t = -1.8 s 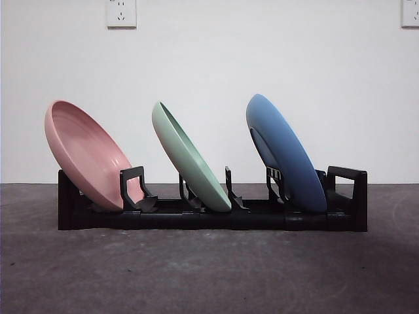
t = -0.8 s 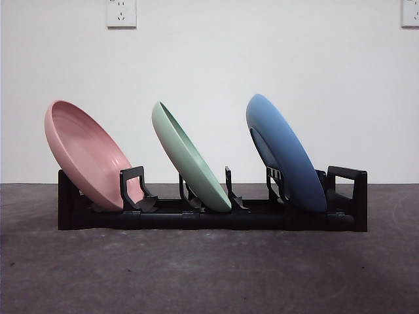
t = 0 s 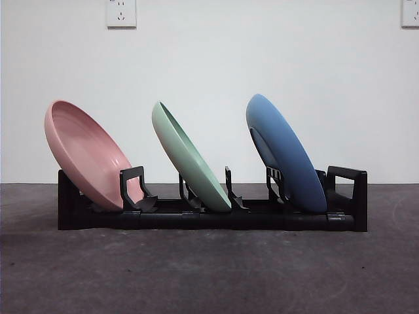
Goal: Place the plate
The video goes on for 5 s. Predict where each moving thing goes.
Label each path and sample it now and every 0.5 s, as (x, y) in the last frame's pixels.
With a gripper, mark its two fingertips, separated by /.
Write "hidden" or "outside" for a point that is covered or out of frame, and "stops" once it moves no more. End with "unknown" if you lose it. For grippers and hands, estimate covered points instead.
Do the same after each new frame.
blue plate: (287, 153) (287, 153) (287, 153) (287, 153) (287, 153) (285, 151) (278, 94) (300, 36) (345, 70) (283, 180) (204, 244)
right gripper: outside outside (360, 1)/(388, 28) (306, 21)/(336, 47) (245, 74)/(269, 91) (248, 96)/(260, 99) (246, 43)/(253, 40) outside (386, 65)/(395, 59) (294, 188)/(301, 177) (219, 285)/(222, 267)

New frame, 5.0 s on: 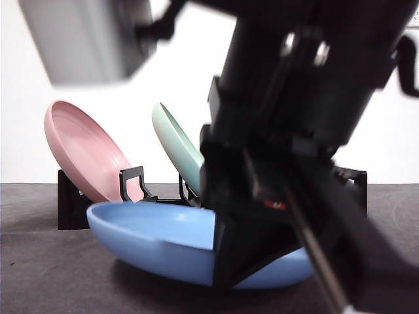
blue plate: (204, 244) (200, 255) (197, 262) stops
pink plate: (94, 156) (94, 156) (94, 156) (94, 156) (94, 156) (94, 156) (89, 149) (73, 115) (54, 73) (32, 71) (10, 70)
left gripper: outside outside outside outside (17, 73)/(61, 67) (46, 106)/(86, 103) (50, 108)/(75, 106) (38, 78)/(45, 78) (10, 43)/(14, 42) (0, 38)/(0, 36) outside
right gripper: (221, 286)/(224, 268) (172, 255)/(177, 231) (195, 164)/(206, 151) (311, 45)/(332, 55) (353, 44)/(376, 54) (355, 47)/(379, 56) (360, 52)/(384, 61) (364, 55)/(388, 65) (365, 56)/(389, 66) (367, 58)/(391, 68) (368, 59)/(391, 68)

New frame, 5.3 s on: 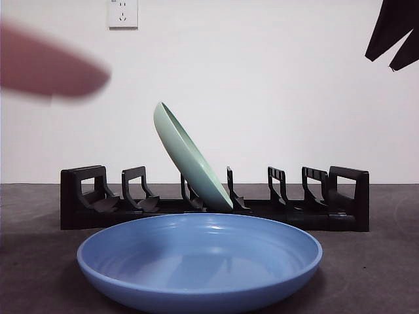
blue plate: (197, 262) (197, 262) (197, 262) (197, 262) (197, 262) (194, 263) (187, 264) (179, 266) stops
pink plate: (8, 58) (15, 148) (36, 169) (82, 206) (155, 228) (187, 244) (185, 246) (175, 249) stops
left gripper: outside outside outside outside (50, 217)/(61, 211) (80, 240)/(98, 232) (57, 193)/(93, 181) (4, 82)/(56, 67) outside outside outside
right gripper: (369, 60)/(392, 69) (372, 57)/(395, 67) (371, 56)/(395, 67) (371, 56)/(395, 67) (371, 56)/(394, 67) (365, 55)/(389, 66) (363, 54)/(387, 65) (357, 53)/(381, 65) (261, 44)/(286, 66) (152, 65)/(178, 84) (141, 105)/(169, 118)

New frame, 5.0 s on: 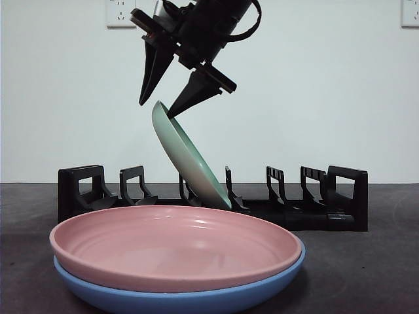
green plate: (191, 157) (190, 154) (189, 71) (220, 36) (285, 85) (215, 180) (169, 233) (168, 235) (179, 239) stops
right gripper: (141, 105)/(169, 118) (151, 115)/(161, 111) (159, 20)/(167, 19) outside (276, 64)/(282, 55) (248, 206)/(244, 187) (221, 265)/(212, 243) (176, 232)/(166, 194) (219, 97)/(226, 77) (339, 13)/(360, 18) (391, 5)/(412, 16)

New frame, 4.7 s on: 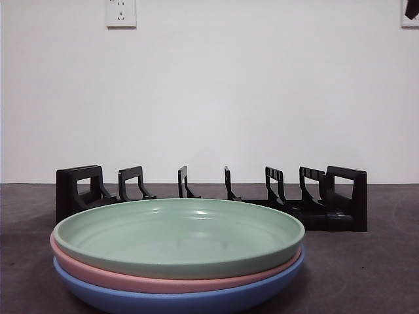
right gripper: (386, 9)/(409, 18) (394, 3)/(415, 14) (398, 0)/(418, 12) (399, 0)/(418, 12) (399, 0)/(418, 11) (399, 0)/(418, 10) outside outside outside outside outside

